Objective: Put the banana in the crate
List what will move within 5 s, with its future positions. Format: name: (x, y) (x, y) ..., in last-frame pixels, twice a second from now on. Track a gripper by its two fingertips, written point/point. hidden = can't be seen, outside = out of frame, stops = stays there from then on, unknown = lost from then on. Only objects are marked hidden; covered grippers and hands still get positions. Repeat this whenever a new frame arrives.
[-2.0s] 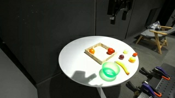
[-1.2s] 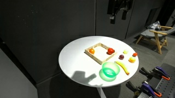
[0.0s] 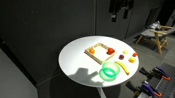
gripper: (125, 19)/(115, 22) (127, 18)/(118, 20) (127, 20)/(119, 22) (128, 27)/(120, 30) (131, 33)/(123, 36) (131, 34)/(123, 36) (131, 35)/(123, 37) (131, 38)/(123, 40) (132, 42)/(124, 44) (134, 48)/(126, 50) (131, 51)/(123, 53)

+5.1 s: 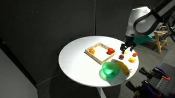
gripper: (131, 51)/(123, 54) (131, 54)/(124, 57) (134, 58)/(125, 60) (134, 58)/(125, 60) (134, 58)/(125, 60) (131, 58)/(123, 61) (129, 60)/(121, 62) (129, 61)/(120, 63) (128, 62)/(120, 64) (128, 63)/(120, 65) (126, 64)/(121, 66)

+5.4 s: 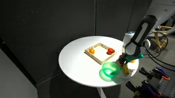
yellow banana: (124, 67) (126, 64) (128, 62) (126, 58) (123, 55) (120, 53) (117, 52) (115, 52) stops
gripper: (126, 65)/(122, 66) (127, 63)/(123, 64) (128, 60)/(125, 61) (127, 57)/(124, 58) (125, 54)/(121, 55) (122, 52)/(118, 53) (118, 52)/(115, 53) (116, 51)/(113, 52) stops

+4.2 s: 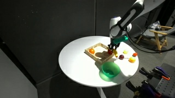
yellow banana: (114, 51) (114, 51) (113, 51) (112, 50) (111, 49) (109, 49) (106, 52) (105, 53) (105, 53) stops
gripper: (116, 51)/(113, 51) (116, 51)/(113, 52) (115, 50)/(112, 51) (114, 49)/(111, 50) (113, 49)/(110, 50) (111, 48)/(108, 49) (112, 47)/(106, 48) (113, 46)/(106, 48) (114, 46)/(107, 48) (116, 46)/(109, 49) (119, 46)/(112, 49)

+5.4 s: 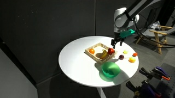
gripper: (121, 46)/(114, 48) (123, 46)/(117, 49) (128, 44)/(121, 47) (132, 42)/(125, 45) (132, 41)/(124, 44) (131, 42)/(123, 45) (131, 42)/(123, 45) (130, 42)/(123, 45) (130, 39)/(122, 41) (133, 36)/(125, 38) (138, 34)/(130, 36)

